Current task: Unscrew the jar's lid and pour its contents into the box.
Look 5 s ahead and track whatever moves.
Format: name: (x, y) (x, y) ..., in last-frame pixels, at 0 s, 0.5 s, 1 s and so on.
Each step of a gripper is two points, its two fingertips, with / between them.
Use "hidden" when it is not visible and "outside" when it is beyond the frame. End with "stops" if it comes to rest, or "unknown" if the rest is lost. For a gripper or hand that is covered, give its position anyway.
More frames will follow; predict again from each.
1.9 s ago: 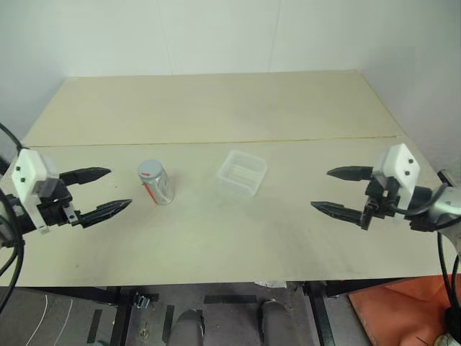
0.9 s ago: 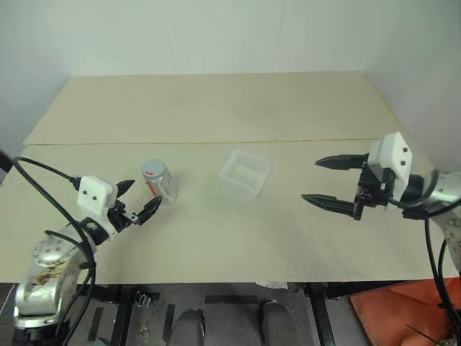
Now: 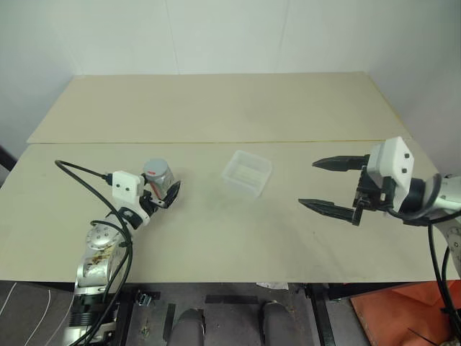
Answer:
silver jar with red stripe: (162, 182) (170, 177) (201, 164) (229, 160) (229, 163) (224, 170) (219, 168) (215, 166) (220, 166) stops
grey lid with red mark: (156, 168) (165, 162) (198, 144) (228, 140) (228, 143) (222, 149) (218, 147) (213, 146) (218, 145) stops
left gripper: (152, 172)/(180, 181) (166, 166)/(183, 172) (208, 150)/(218, 166) (238, 149)/(244, 167) (238, 152)/(244, 170) (234, 157)/(238, 178) (230, 155)/(235, 175) (227, 154)/(232, 174) (231, 154)/(236, 173) stops
right gripper: (312, 165)/(298, 200) (307, 160)/(292, 197) (271, 137)/(255, 172) (235, 120)/(215, 150) (229, 127)/(213, 153) (222, 135)/(215, 161) (240, 135)/(231, 165) (252, 129)/(239, 163) (238, 124)/(222, 157) (224, 119)/(205, 151) (225, 117)/(205, 149)

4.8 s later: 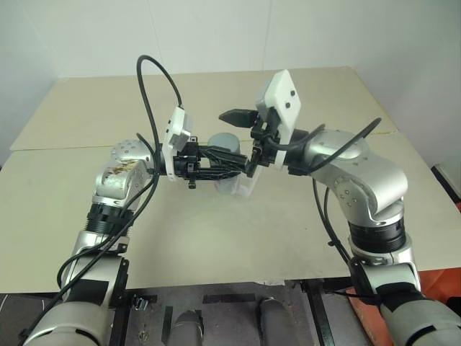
silver jar with red stripe: (225, 164) (216, 162) (209, 161) (217, 162) (226, 163) (222, 162) (216, 162) (219, 162) (228, 162) (225, 161) (220, 160)
grey lid with red mark: (224, 144) (214, 142) (207, 140) (215, 142) (225, 143) (221, 141) (215, 141) (218, 142) (227, 141) (224, 140) (219, 139)
left gripper: (236, 153)/(241, 172) (227, 150)/(232, 170) (219, 149)/(225, 168) (227, 150)/(233, 170) (236, 152)/(241, 172) (233, 151)/(237, 170) (227, 150)/(232, 170) (230, 151)/(235, 170) (238, 151)/(243, 170) (236, 150)/(241, 169) (230, 149)/(235, 168)
right gripper: (218, 117)/(198, 149) (235, 118)/(215, 148) (255, 118)/(234, 145) (254, 116)/(232, 143) (221, 118)/(202, 149) (219, 120)/(201, 150) (244, 117)/(225, 146) (254, 114)/(232, 141) (226, 117)/(206, 148) (225, 118)/(206, 149) (247, 118)/(228, 148)

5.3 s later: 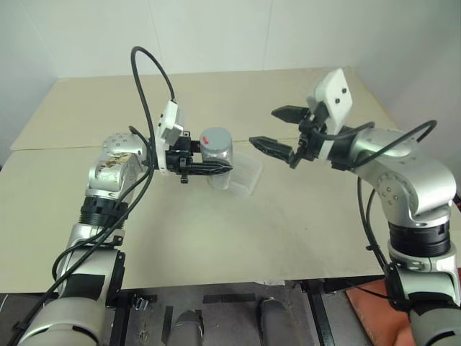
silver jar with red stripe: (218, 160) (223, 163) (224, 163) (220, 163) (210, 156) (195, 138) (221, 133) (248, 130) (218, 115) (192, 136) (185, 156)
grey lid with red mark: (216, 140) (223, 141) (223, 141) (238, 128) (274, 134) (304, 197) (308, 200) (312, 201) (310, 200) (306, 200) (306, 200)
left gripper: (228, 148)/(233, 168) (234, 151)/(239, 171) (234, 151)/(239, 172) (231, 152)/(236, 172) (219, 146)/(226, 164) (201, 129)/(212, 144) (229, 130)/(233, 135) (264, 133)/(256, 127) (218, 113)/(230, 105) (189, 128)/(207, 136) (178, 148)/(202, 158)
right gripper: (271, 112)/(249, 140) (238, 118)/(217, 149) (222, 124)/(204, 151) (233, 116)/(219, 136) (270, 123)/(254, 140) (301, 185)/(279, 197) (291, 170)/(268, 188) (279, 161)/(257, 182) (290, 159)/(269, 180) (301, 154)/(282, 177) (296, 154)/(278, 178)

